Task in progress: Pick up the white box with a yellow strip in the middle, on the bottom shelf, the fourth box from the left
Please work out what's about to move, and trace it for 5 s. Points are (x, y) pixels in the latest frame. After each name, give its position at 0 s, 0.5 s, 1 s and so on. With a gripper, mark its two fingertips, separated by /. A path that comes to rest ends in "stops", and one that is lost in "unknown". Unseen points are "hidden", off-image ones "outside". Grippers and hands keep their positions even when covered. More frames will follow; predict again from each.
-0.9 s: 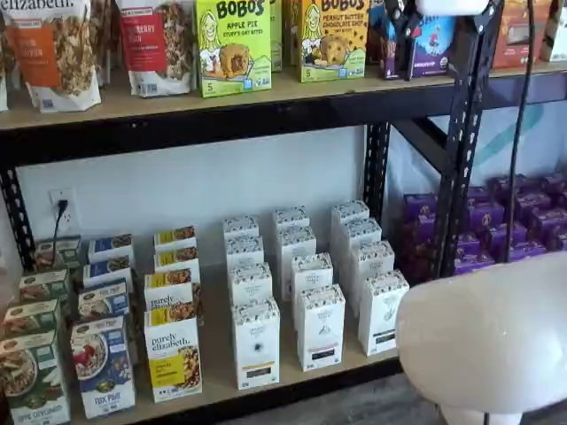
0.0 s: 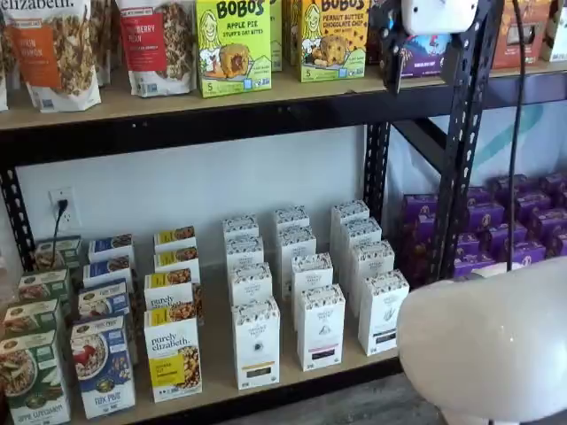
gripper: (393, 85)/(446, 79) (376, 124)/(427, 117) (357, 165)/(405, 159) (345, 201)/(391, 192) (323, 217)/(367, 208) (309, 237)/(352, 227) (298, 250)/(339, 240) (296, 254)/(336, 244) (287, 265)/(325, 255) (279, 275)/(316, 266) (271, 287)/(307, 277)

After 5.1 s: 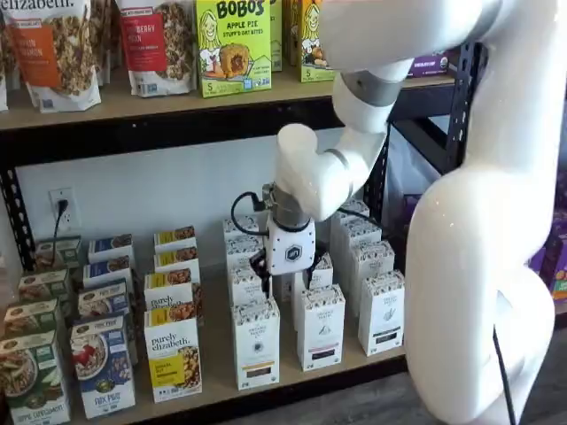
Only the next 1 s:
gripper: (269, 289)/(305, 279) (263, 294)/(298, 285) (260, 295)/(294, 286)

